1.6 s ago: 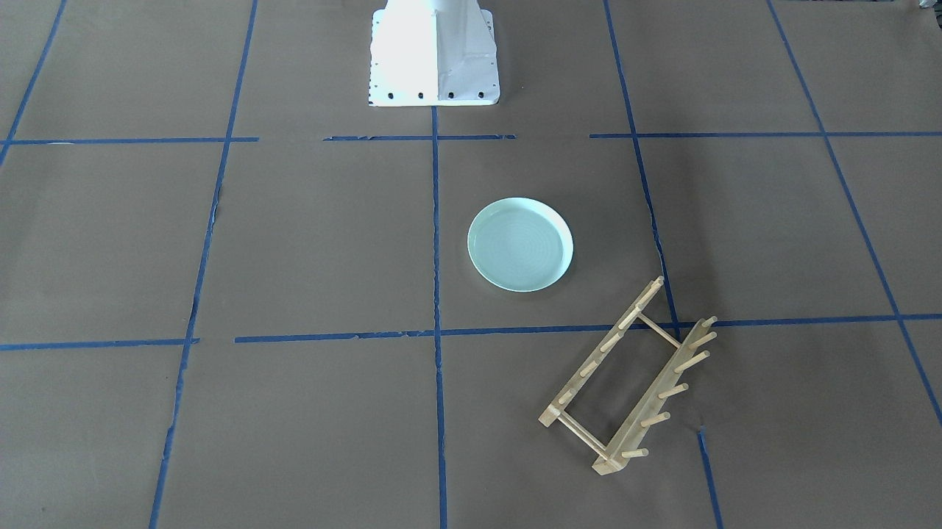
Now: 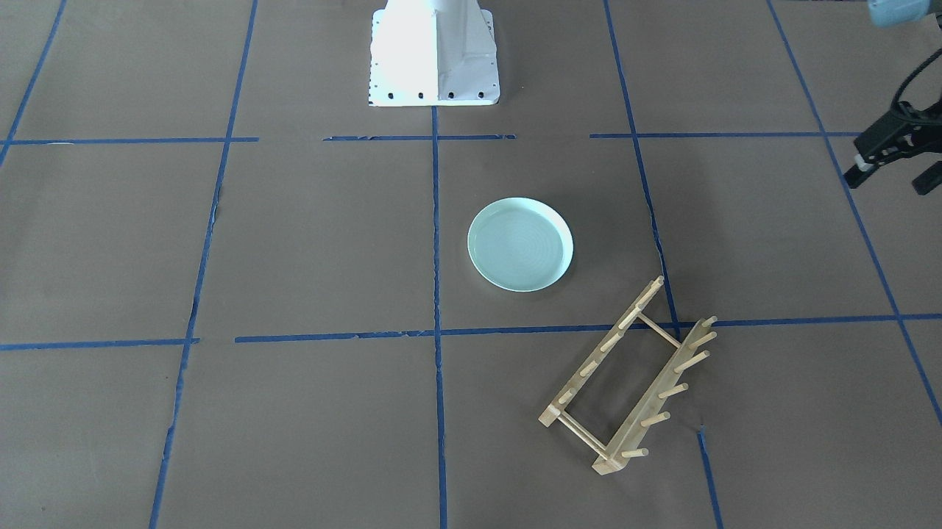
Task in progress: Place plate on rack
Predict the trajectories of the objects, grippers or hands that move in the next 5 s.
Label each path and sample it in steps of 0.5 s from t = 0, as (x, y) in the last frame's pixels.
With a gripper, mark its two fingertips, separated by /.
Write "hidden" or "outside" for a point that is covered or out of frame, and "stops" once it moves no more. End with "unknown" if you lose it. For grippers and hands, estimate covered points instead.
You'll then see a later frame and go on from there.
robot's left gripper: (919, 190)/(855, 183) (762, 187)/(701, 180) (634, 202)/(574, 199) (570, 214)/(511, 213) (536, 219)/(481, 220) (510, 238)/(460, 242) (501, 241)/(455, 244) (495, 242)/(454, 244) (482, 244)/(459, 245) (478, 244)/(461, 245) (471, 244)/(466, 244)

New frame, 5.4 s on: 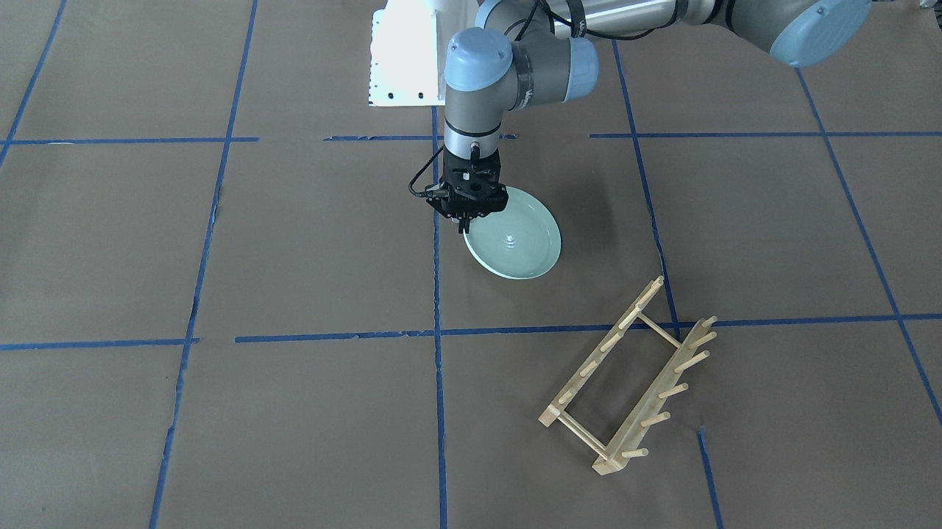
light blue plate: (512, 232) (544, 224) (577, 215) (596, 211) (609, 233) (643, 301) (658, 347) (671, 390) (669, 398) (658, 385) (648, 378)
robot's left gripper: (465, 231)/(463, 231) (490, 207)/(487, 207) (524, 187)/(523, 187) (559, 172)/(557, 171) (585, 185)/(584, 184) (638, 255)/(638, 254) (688, 349)/(689, 349) (696, 383)/(696, 383) (684, 379)/(684, 379) (677, 362)/(678, 362) (663, 357)/(663, 357)

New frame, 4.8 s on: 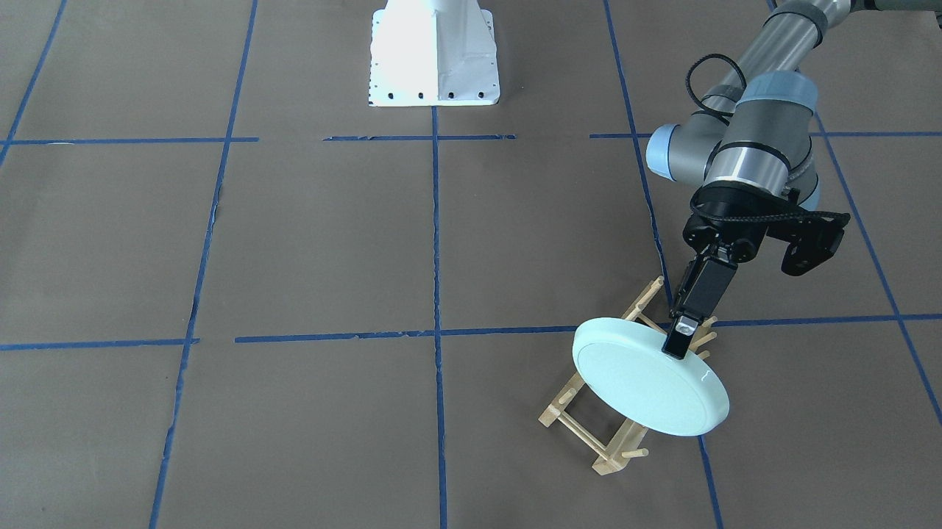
light blue plate: (651, 376) (644, 381) (637, 385) (631, 391) (626, 398) (621, 405) stops
robot's left gripper: (671, 357)/(671, 357) (654, 364)/(655, 363) (653, 373)/(653, 373) (649, 374)/(654, 372) (650, 366)/(663, 360) (660, 366)/(656, 354) (722, 341)/(674, 322) (809, 321)/(738, 305) (929, 318)/(845, 305) outside outside

